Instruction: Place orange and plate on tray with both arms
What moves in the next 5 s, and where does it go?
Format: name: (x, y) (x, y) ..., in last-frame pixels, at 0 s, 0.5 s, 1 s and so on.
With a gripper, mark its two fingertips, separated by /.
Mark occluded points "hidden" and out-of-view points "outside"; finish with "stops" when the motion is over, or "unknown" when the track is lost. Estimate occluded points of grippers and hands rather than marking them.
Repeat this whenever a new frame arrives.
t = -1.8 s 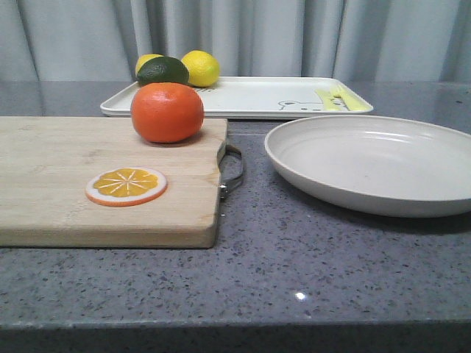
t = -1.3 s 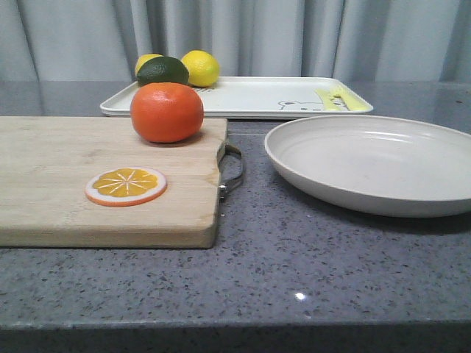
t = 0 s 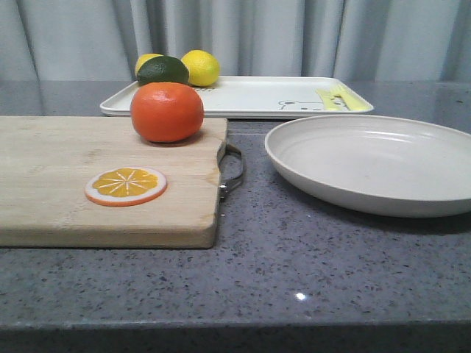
whole orange: (167, 113) (167, 113) (167, 113) (166, 112) (163, 112) (159, 111) (160, 100) (237, 65) (326, 79) (391, 129) (383, 138)
robot's left gripper: outside outside outside outside (146, 65)/(190, 49) (157, 94)/(201, 79) (160, 96)/(198, 83) (228, 34)/(268, 17) (357, 81)/(406, 63) (387, 110)/(437, 95) (374, 117)/(431, 100)

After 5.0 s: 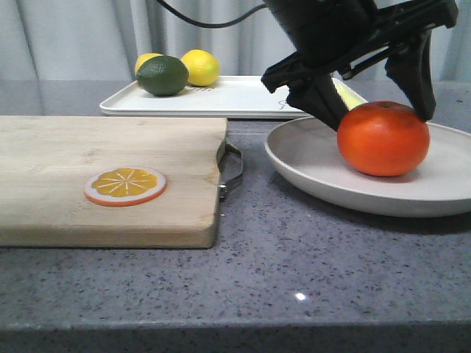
whole orange: (383, 138) (383, 139) (383, 139) (383, 139) (383, 139) (383, 139) (386, 140) (376, 137) (318, 71) (262, 42) (245, 53)
round white plate: (385, 165) (385, 165) (385, 165) (385, 165) (385, 165) (385, 165) (387, 166) (377, 163) (333, 90) (273, 59) (254, 67)
robot's left gripper: (374, 117)/(431, 100) (359, 66)/(414, 44) outside outside outside outside outside outside outside outside outside
robot's right gripper: outside outside outside outside outside outside (462, 147)/outside (460, 142)/(468, 143) (419, 63)/(423, 64) (340, 40)/(343, 41) (308, 60)/(310, 61)

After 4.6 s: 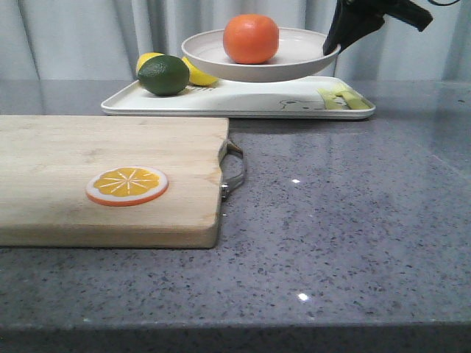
whole orange: (251, 39) (243, 56) (237, 71) (235, 76) stops
round white plate: (261, 55) (252, 70) (244, 83) (244, 90) stops
robot's right gripper: (332, 44)/(334, 45) (307, 68)/(309, 69) (308, 74)/(310, 75) (303, 74)/(315, 80) (328, 53)/(332, 55) outside outside outside outside outside outside

